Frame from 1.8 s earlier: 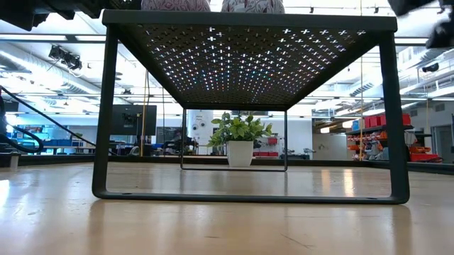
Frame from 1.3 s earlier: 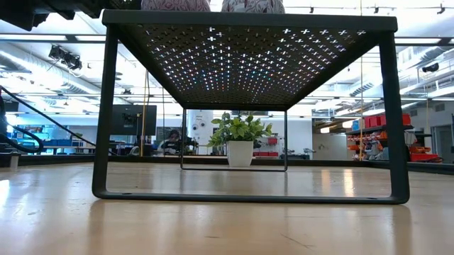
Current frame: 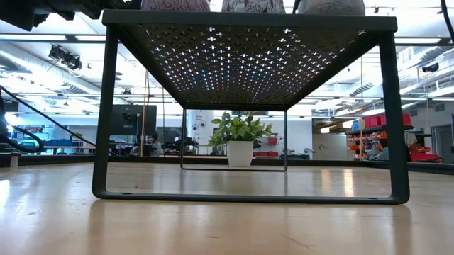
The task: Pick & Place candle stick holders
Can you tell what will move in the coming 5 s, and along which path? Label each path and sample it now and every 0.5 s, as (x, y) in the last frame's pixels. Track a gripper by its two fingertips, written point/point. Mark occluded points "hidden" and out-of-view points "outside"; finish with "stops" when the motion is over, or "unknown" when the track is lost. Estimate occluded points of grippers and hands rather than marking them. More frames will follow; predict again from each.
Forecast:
left gripper: (157, 8)/(157, 23) (157, 8)/(157, 23) (157, 8)/(157, 23) (157, 8)/(157, 23) (157, 7)/(157, 21) (150, 2)/(150, 16) (136, 30)/(135, 45) (133, 55)/(129, 69) (130, 60)/(133, 73) (129, 62)/(133, 78) (129, 61)/(133, 78)
right gripper: (309, 6)/(295, 9) (307, 7)/(292, 10) (304, 7)/(289, 11) (304, 5)/(287, 8) outside outside (355, 1)/(359, 13) (348, 18)/(351, 32) (353, 43)/(355, 57) (346, 51)/(348, 66) (350, 47)/(353, 62)

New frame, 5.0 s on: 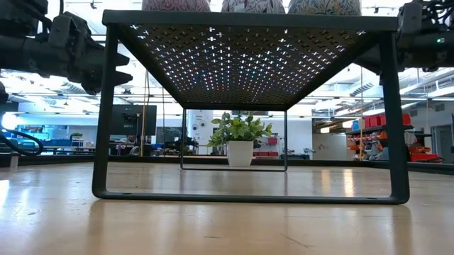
left gripper: (129, 61)/(133, 78) (125, 38)/(128, 60) (122, 24)/(124, 48) stops
right gripper: (350, 47)/(353, 62) (370, 23)/(372, 43) stops

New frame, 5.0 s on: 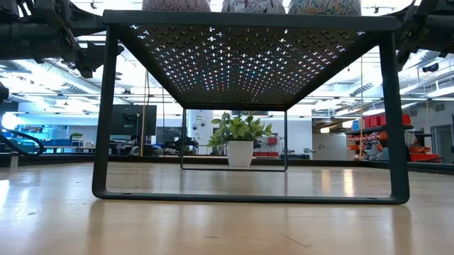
left gripper: (122, 25)/(124, 49) (122, 25)/(124, 49) (122, 25)/(124, 49) (122, 25)/(124, 49) (122, 24)/(124, 48) (122, 30)/(124, 51) (122, 35)/(124, 55) stops

